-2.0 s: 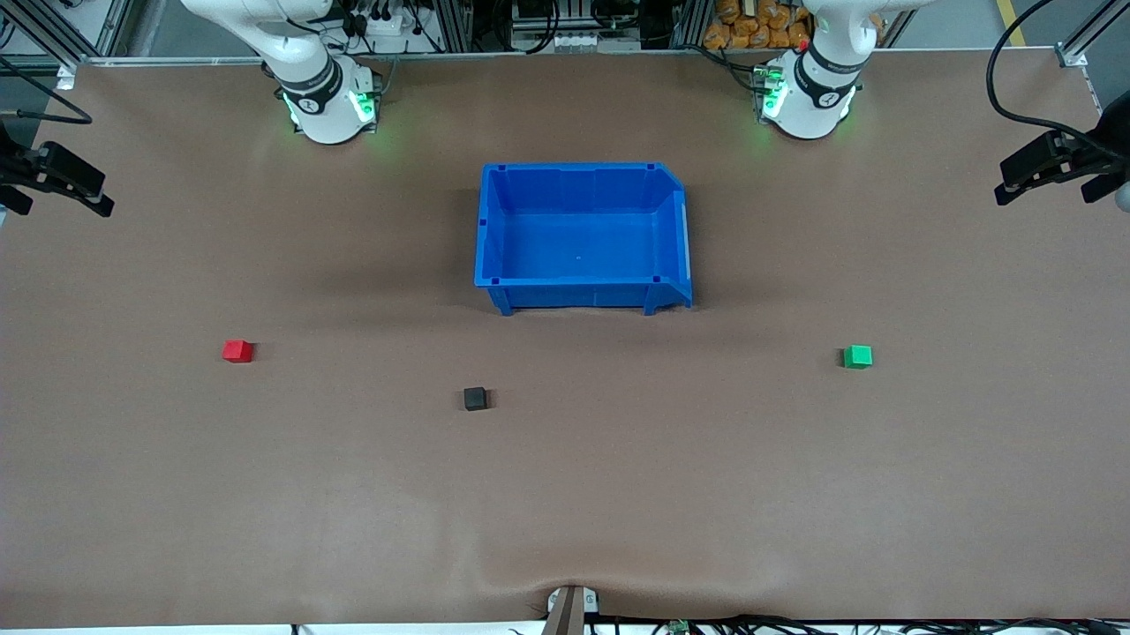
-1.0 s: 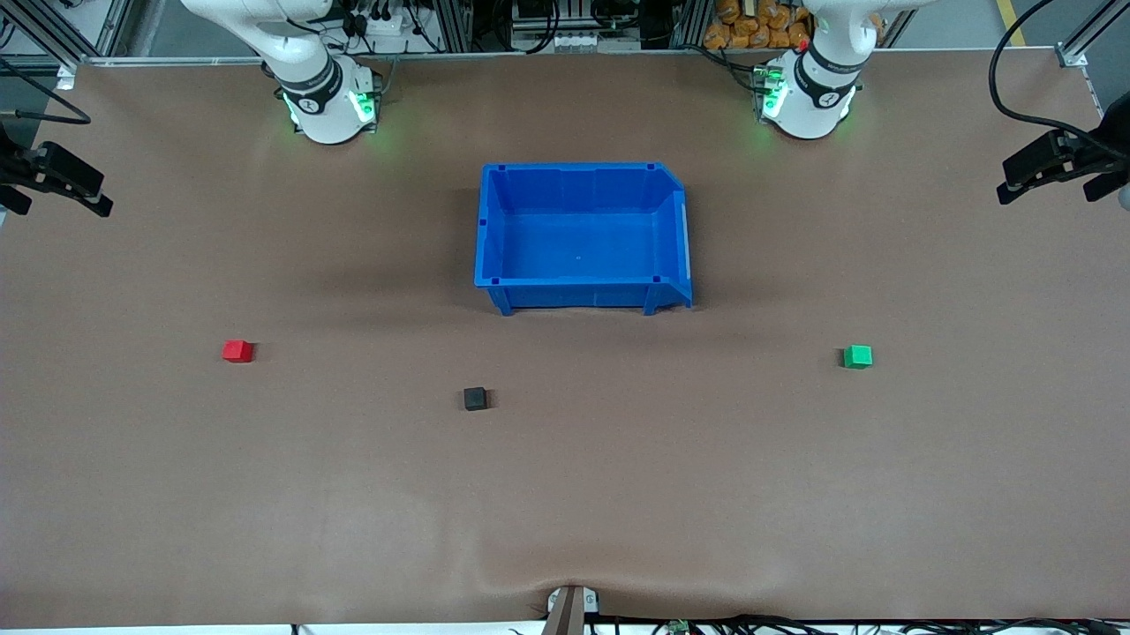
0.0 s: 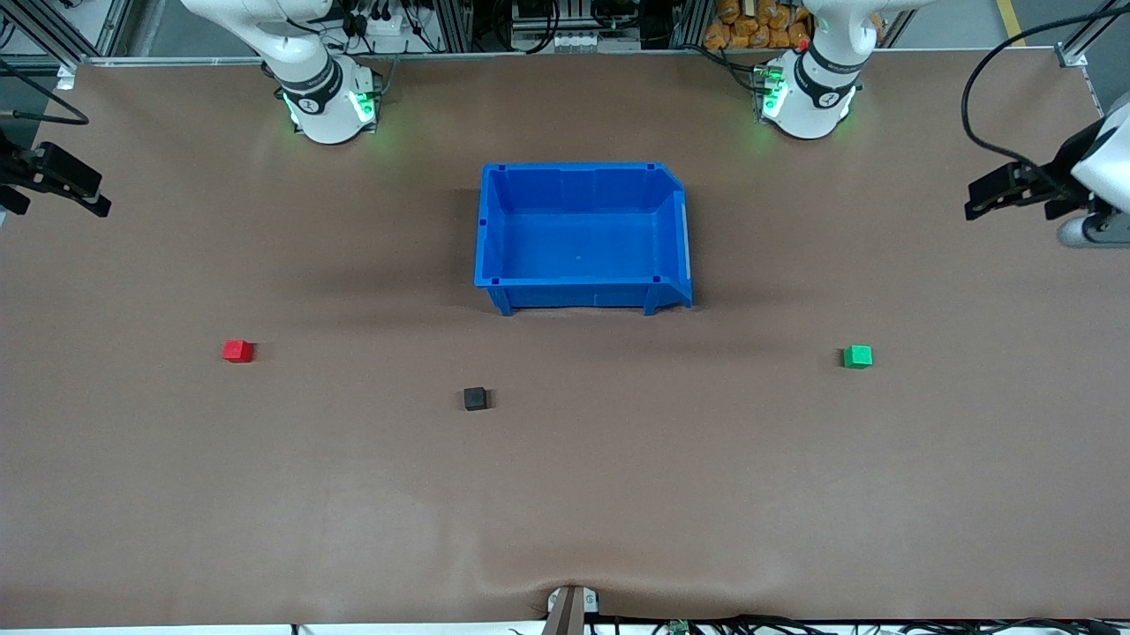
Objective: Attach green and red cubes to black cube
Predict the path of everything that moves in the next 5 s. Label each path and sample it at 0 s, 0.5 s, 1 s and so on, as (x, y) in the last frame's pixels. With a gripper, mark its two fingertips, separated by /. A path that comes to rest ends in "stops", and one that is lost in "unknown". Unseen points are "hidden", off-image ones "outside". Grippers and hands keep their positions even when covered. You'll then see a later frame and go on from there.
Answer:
left gripper: (108, 210)/(99, 182) (107, 210)/(99, 182) (110, 213)/(103, 185) (116, 219)/(109, 190) (127, 231)/(120, 206) (136, 243)/(129, 221) (135, 251)/(128, 230) (140, 260)/(133, 240) (141, 265)/(134, 247) (139, 269)/(134, 254) (153, 282)/(148, 267)
right gripper: (968, 215)/(971, 189) (934, 251)/(935, 228) (912, 284)/(912, 265) (897, 315)/(899, 299) (884, 334)/(885, 319) (871, 352)/(871, 338) (858, 365)/(860, 352) (850, 369)/(852, 356) stops

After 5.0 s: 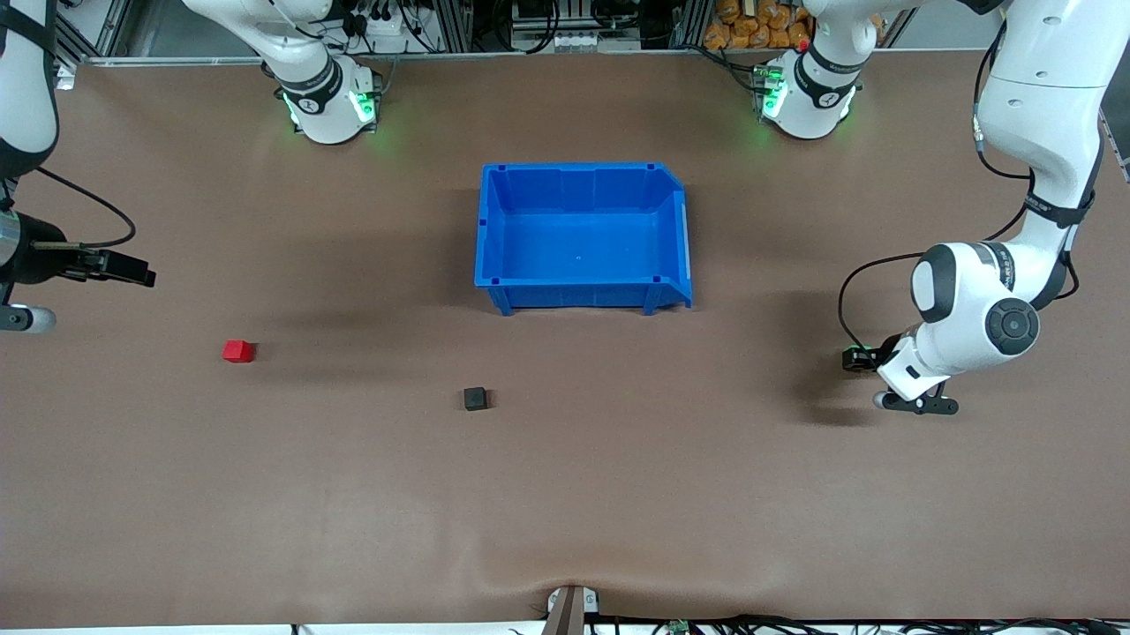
green cube: (858, 356) (858, 356) (858, 356) (858, 357) (841, 362) (785, 378) (728, 394) (668, 398) (608, 397) (550, 397) (527, 401)
left gripper: (154, 282)/(148, 268) (159, 289)/(152, 275) (165, 296)/(159, 284) (169, 303)/(164, 293) (175, 312)/(172, 304) (182, 319)/(179, 311) (189, 326)/(187, 319) (194, 334)/(193, 327) (200, 342)/(198, 335) (205, 350)/(204, 343) (213, 353)/(212, 346)
right gripper: (844, 365)/(846, 353) (846, 367)/(847, 355) (846, 369)/(848, 355) (847, 369)/(849, 355) (832, 375)/(834, 360) (780, 392)/(785, 374) (728, 409)/(736, 389) (672, 414)/(679, 392) (613, 413)/(618, 391) (557, 413)/(561, 390) (534, 415)/(538, 391)

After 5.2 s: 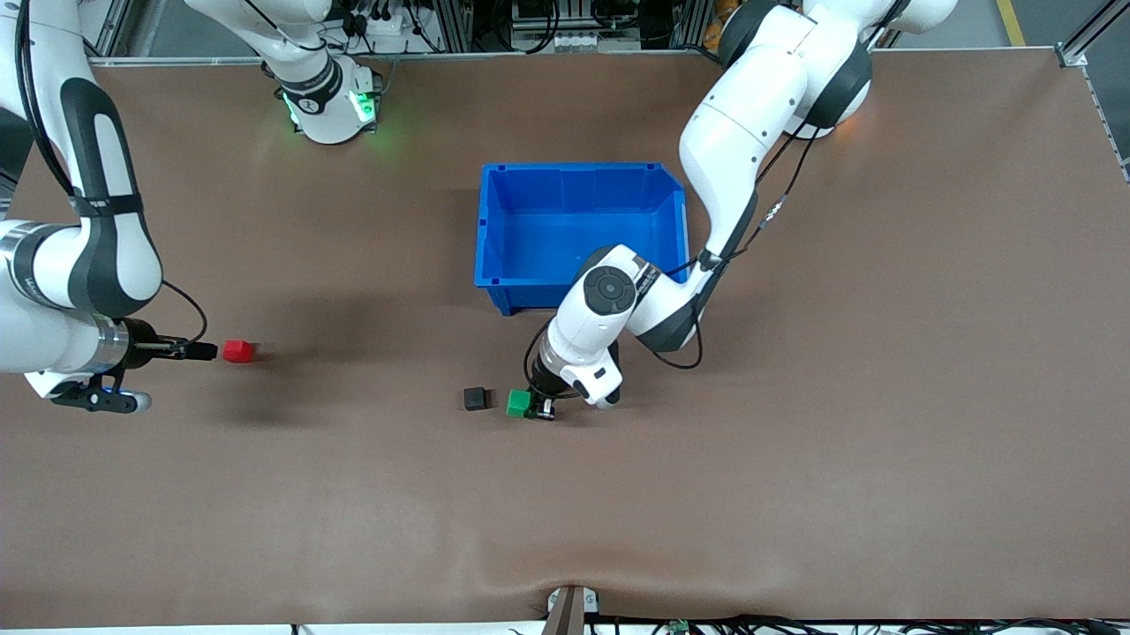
green cube: (519, 402) (509, 400) (506, 400) (503, 400) (501, 400) (499, 400) stops
left gripper: (215, 355)/(215, 347) (221, 363)/(219, 354) (228, 365)/(226, 356) (235, 367)/(233, 358) (239, 372)/(238, 361) (244, 370)/(242, 360) (251, 370)/(250, 359) (254, 368)/(252, 357) (251, 366)/(249, 356) (247, 366)/(245, 357) (243, 371)/(243, 360)
right gripper: (526, 416)/(530, 392) (517, 415)/(519, 388) (515, 414)/(517, 388) (512, 413)/(514, 388) (510, 412)/(512, 388) (508, 411)/(509, 386) (504, 409)/(506, 386) (503, 415)/(502, 377) (527, 421)/(530, 376) (572, 421)/(584, 377) (704, 373)/(725, 336)

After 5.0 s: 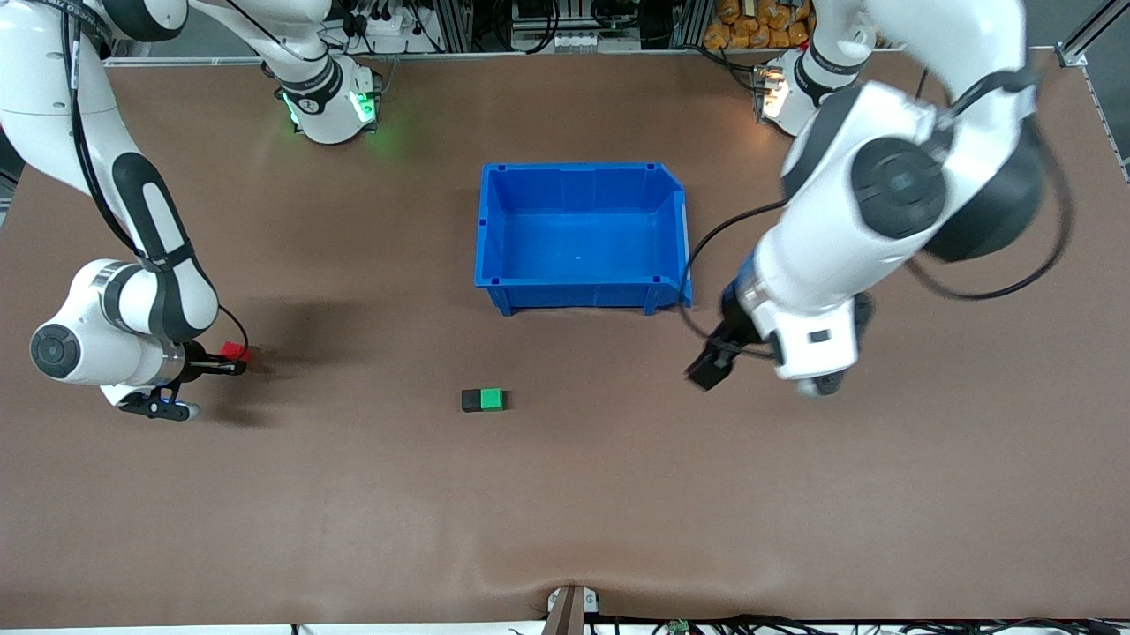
red cube: (233, 355) (231, 362) (244, 367) (258, 372) (276, 376) (294, 379) (310, 383) (324, 386) (338, 389) (350, 393) (362, 398)
left gripper: (244, 370)/(244, 360) (235, 379)/(238, 367) (245, 384)/(245, 369) (256, 390)/(252, 370) (274, 392)/(267, 372) (292, 394)/(283, 373) (308, 397)/(298, 375) (322, 400)/(312, 377) (336, 403)/(327, 379) (348, 408)/(340, 382) (359, 412)/(352, 386)
right gripper: (692, 379)/(712, 342) (829, 306)/(859, 272) (872, 254)/(885, 227) (914, 202)/(911, 182) (919, 213)/(915, 192) (923, 225)/(920, 202) (920, 236)/(916, 210) (910, 244)/(907, 216) (901, 252)/(897, 223) (910, 248)/(907, 218) (923, 241)/(921, 210)

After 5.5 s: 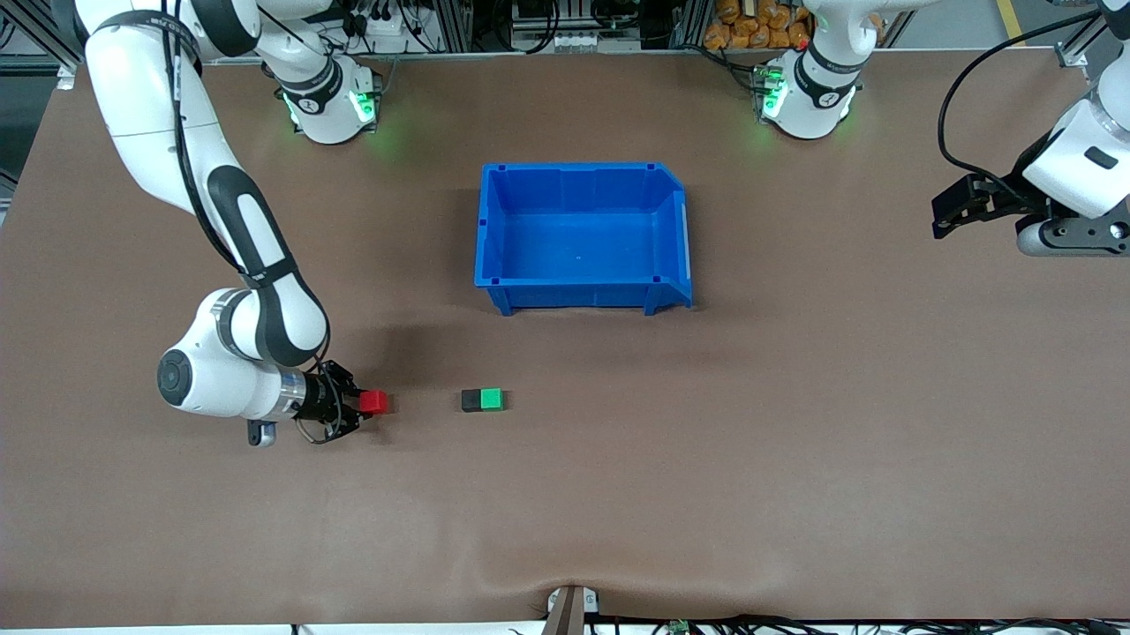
red cube: (373, 402) (389, 405) (405, 408) (422, 411) (431, 409) (441, 408) (450, 406) stops
left gripper: (369, 416)/(364, 390) (384, 419)/(381, 393) (398, 421)/(398, 396) (413, 423)/(415, 399) (422, 422)/(424, 397) (432, 421)/(434, 395) (441, 420)/(443, 393) (446, 417)/(447, 391) (450, 417)/(450, 389) (452, 420)/(452, 388) (452, 430)/(452, 378)

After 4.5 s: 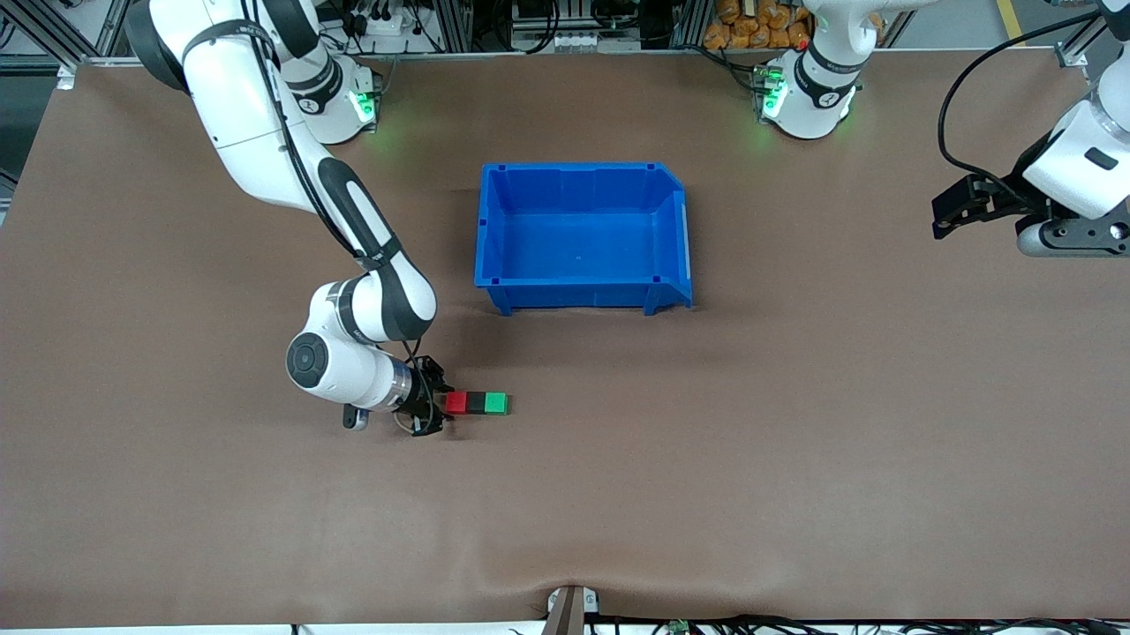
left gripper: (452, 420)/(452, 388) (452, 430)/(452, 378) (450, 434)/(450, 381) (447, 429)/(445, 378) (436, 437)/(433, 385) (423, 441)/(418, 388) (408, 435)/(399, 382) (395, 433)/(382, 378) (388, 435)/(372, 380) (373, 436)/(354, 381) (358, 436)/(339, 381)

